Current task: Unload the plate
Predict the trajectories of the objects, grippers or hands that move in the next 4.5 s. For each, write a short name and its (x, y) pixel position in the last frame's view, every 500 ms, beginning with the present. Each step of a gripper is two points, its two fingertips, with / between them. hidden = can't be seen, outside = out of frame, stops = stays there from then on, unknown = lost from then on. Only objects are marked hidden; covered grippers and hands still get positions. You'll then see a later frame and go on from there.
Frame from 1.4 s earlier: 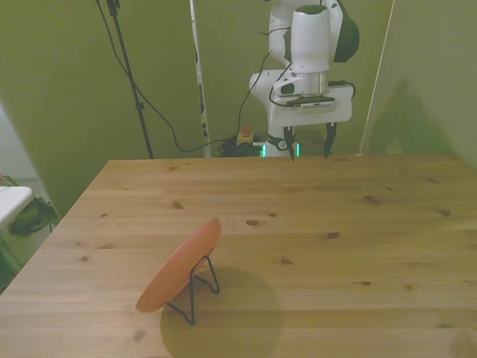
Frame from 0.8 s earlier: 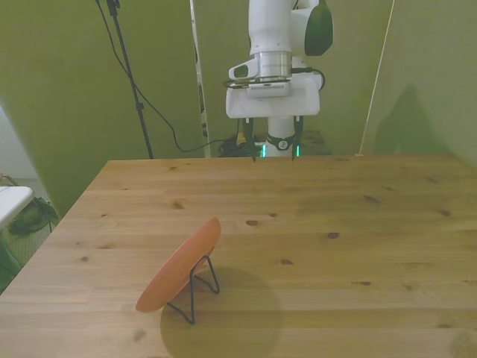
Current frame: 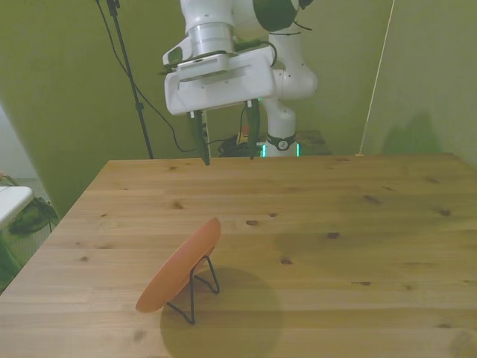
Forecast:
orange plate: (180, 266) (180, 266) (180, 266) (180, 266) (179, 266) (174, 264) (177, 232) (215, 193) (245, 211) (236, 226)
black wire plate stand: (189, 289) (189, 289) (189, 289) (189, 289) (189, 289) (182, 286) (175, 284) stops
gripper: (214, 159)/(254, 154) (183, 198)/(226, 192) (196, 229)/(240, 223) (198, 231)/(243, 224) (207, 230)/(227, 227) (210, 229)/(215, 229) (208, 211)/(208, 211) (257, 145)/(257, 145) (282, 211)/(282, 211) (276, 223)/(276, 223)

